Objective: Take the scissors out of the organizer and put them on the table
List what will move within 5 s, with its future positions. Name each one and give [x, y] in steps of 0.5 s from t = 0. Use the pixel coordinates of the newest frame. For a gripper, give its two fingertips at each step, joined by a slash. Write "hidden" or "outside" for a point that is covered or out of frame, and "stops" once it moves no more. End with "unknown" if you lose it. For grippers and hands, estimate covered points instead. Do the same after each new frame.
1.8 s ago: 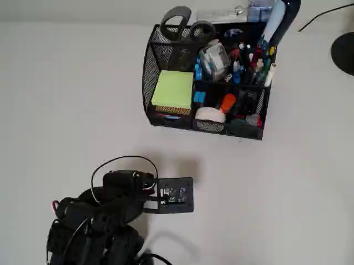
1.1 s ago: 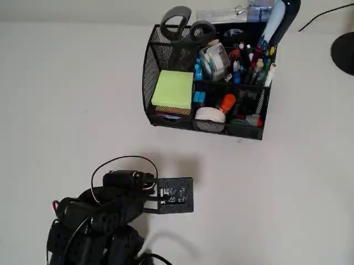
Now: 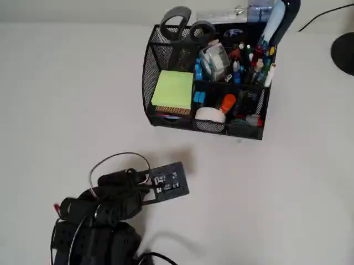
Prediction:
gray-handled scissors: [184, 36] [184, 36] [184, 36] [185, 35] [186, 32] [186, 31] [186, 31] [187, 31] [188, 30] [183, 25] [158, 15]
clear tape dispenser: [215, 61] [215, 61] [215, 61] [215, 61] [215, 61] [215, 61] [215, 61] [215, 61] [215, 61] [207, 81] [165, 146]
black robot gripper: [138, 172]/[138, 179] [130, 83]/[134, 106] [148, 15]/[154, 41] [171, 5]/[171, 31] [173, 7]/[172, 30] [167, 10]/[168, 26] [170, 13]/[170, 23] [175, 16]/[175, 23] [179, 15]/[179, 22] [172, 8]/[172, 15] [138, 1]/[140, 8]

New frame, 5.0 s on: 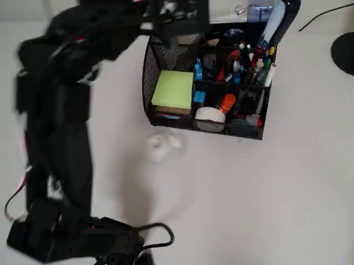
gray-handled scissors: [158, 15] [120, 85] [124, 147] [138, 165] [145, 160] [151, 162] [150, 180] [150, 185] [151, 188] stops
clear tape dispenser: [165, 146] [137, 154] hidden hidden hidden [124, 131] [97, 141] [92, 143] stops
black robot gripper: [138, 1]/[140, 8] [110, 51]/[111, 60] [119, 109]/[121, 118] [135, 130]/[137, 137] [144, 129]/[146, 136] [160, 137]/[160, 144] [181, 165]/[179, 171] [179, 174]/[178, 181] [172, 179]/[171, 187] [168, 182]/[166, 190] [168, 182]/[166, 190]

